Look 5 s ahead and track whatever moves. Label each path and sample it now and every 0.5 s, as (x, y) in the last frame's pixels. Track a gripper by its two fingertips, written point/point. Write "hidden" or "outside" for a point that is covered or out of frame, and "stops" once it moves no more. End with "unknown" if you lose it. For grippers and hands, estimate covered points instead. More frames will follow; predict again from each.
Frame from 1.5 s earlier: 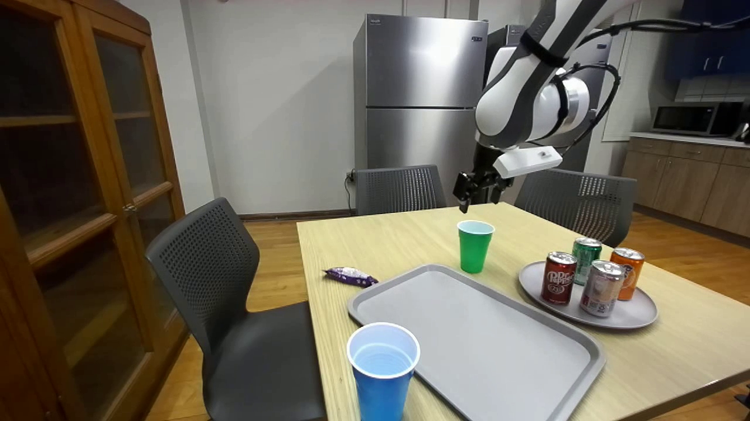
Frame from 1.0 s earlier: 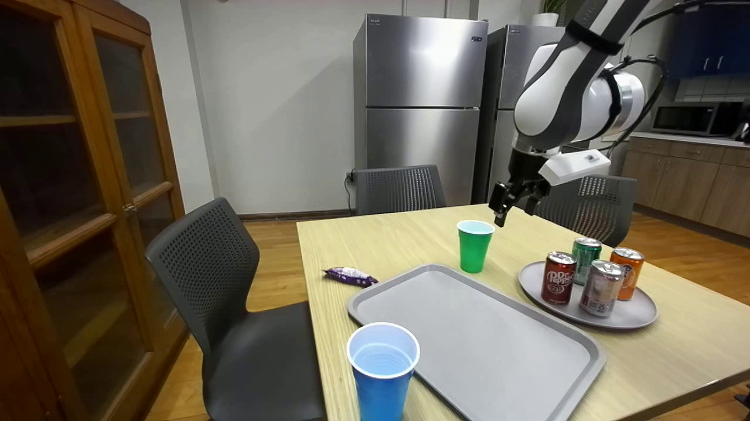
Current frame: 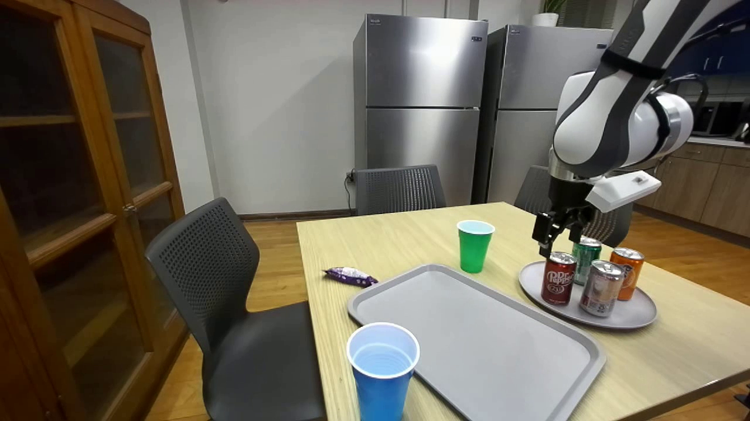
dark red Dr Pepper can: (558, 278) (558, 278) (558, 278) (557, 278) (543, 271) (530, 263) (513, 258) (475, 262) (439, 269) (412, 277) (398, 288)
gripper: (572, 241)/(546, 256) (575, 252)/(551, 268) (573, 258)/(549, 274) (566, 262)/(545, 276) (563, 265)/(547, 276) (550, 253)/(534, 264) (520, 244)/(504, 255) (481, 247)/(464, 260) (443, 252)/(425, 266) (417, 260)/(399, 275) (404, 271)/(386, 286)

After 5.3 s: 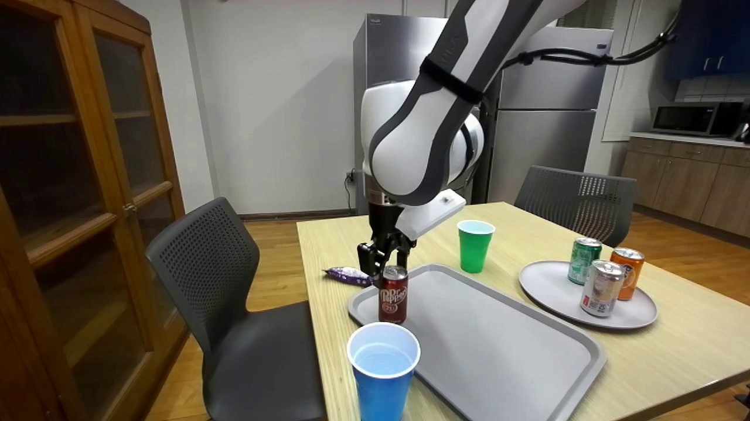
gripper: (399, 269)/(380, 286) (397, 248)/(370, 269) (417, 224)/(389, 241) (455, 212)/(426, 227) (500, 213)/(470, 227) (547, 218)/(516, 231) (585, 226)/(550, 236) (613, 236)/(575, 244) (635, 254)/(595, 261) (634, 266)/(594, 273) (628, 271)/(588, 278)

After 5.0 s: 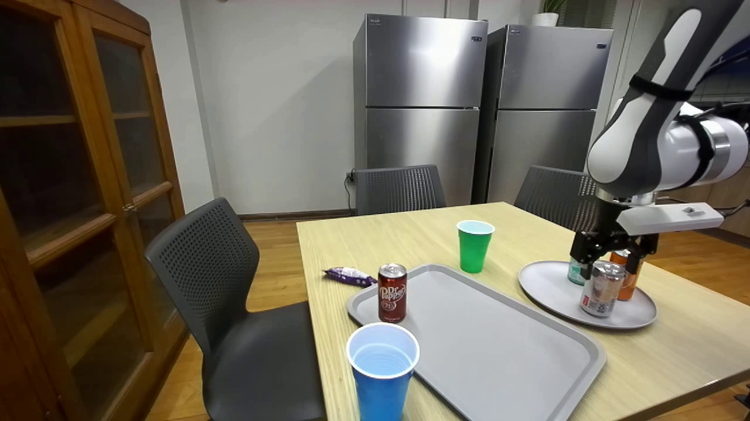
silver soda can: (601, 289) (601, 289) (599, 289) (567, 280) (531, 269) (493, 260) (462, 260) (444, 267) (437, 271) stops
gripper: (628, 271)/(588, 278) (624, 275)/(586, 281) (614, 278)/(588, 283) (588, 267)/(563, 272) (547, 253)/(522, 259) (505, 249)/(481, 256) (472, 249)/(449, 256) (454, 257)/(432, 264) (450, 257)/(424, 265) (451, 238)/(419, 248) (473, 214)/(440, 221)

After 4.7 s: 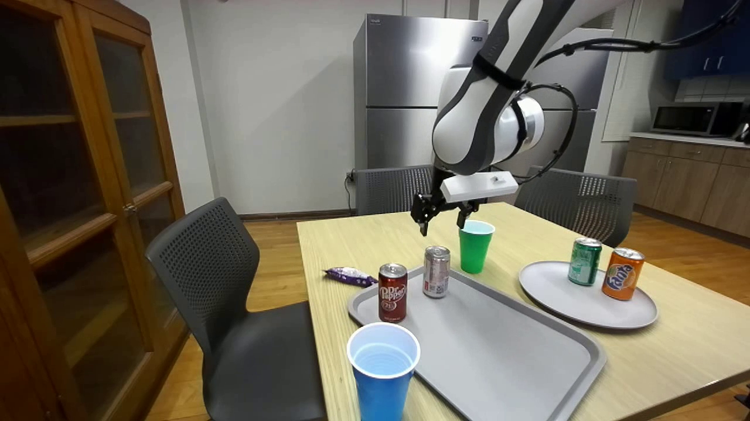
gripper: (458, 226)/(425, 234) (492, 206)/(458, 213) (536, 200)/(502, 206) (579, 204)/(542, 208) (607, 212)/(567, 215) (619, 224)/(578, 226) (618, 233)/(578, 235) (615, 243)/(576, 244) (605, 246)/(567, 247) (596, 251)/(570, 251) (596, 246)/(571, 247)

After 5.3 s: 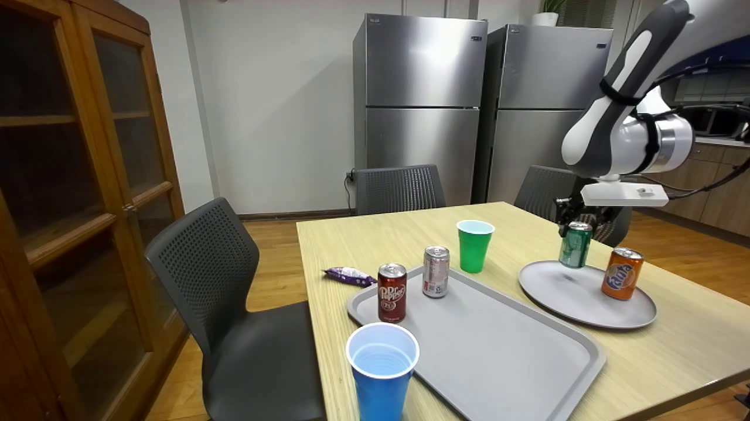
green soda can: (575, 244) (550, 239) (517, 241) (478, 255) (446, 273) (433, 291) (436, 302) (440, 313) (442, 319) stops
gripper: (588, 236)/(564, 237) (563, 227)/(538, 229) (527, 228)/(503, 232) (486, 239)/(463, 245) (449, 254)/(425, 263) (439, 274)/(415, 287) (446, 295)/(423, 308) (448, 297)/(423, 308) (452, 297)/(426, 308) (455, 278)/(415, 292) (467, 239)/(428, 248)

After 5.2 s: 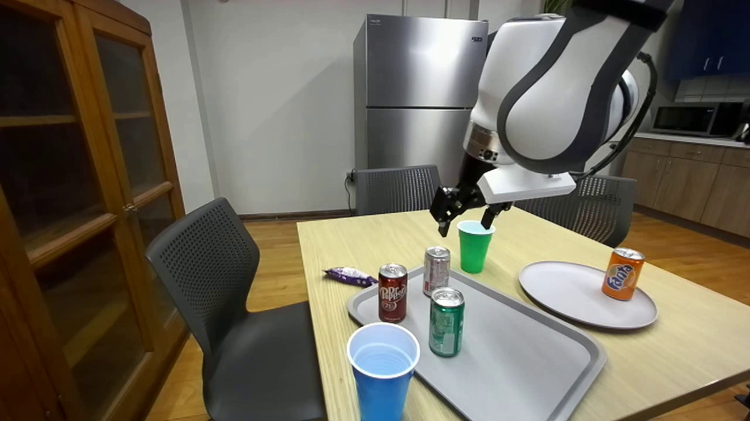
orange Fanta can: (622, 274) (622, 274) (622, 274) (622, 274) (622, 274) (622, 274) (622, 274) (622, 274) (621, 272) (612, 263) (604, 253)
gripper: (481, 226)/(443, 235) (525, 207)/(487, 214) (563, 205)/(524, 210) (606, 207)/(564, 211) (649, 217)/(601, 219) (674, 234)/(622, 234) (667, 254)/(615, 250) (657, 263)/(608, 258) (647, 270)/(600, 265) (636, 271)/(605, 268) (627, 262)/(597, 260)

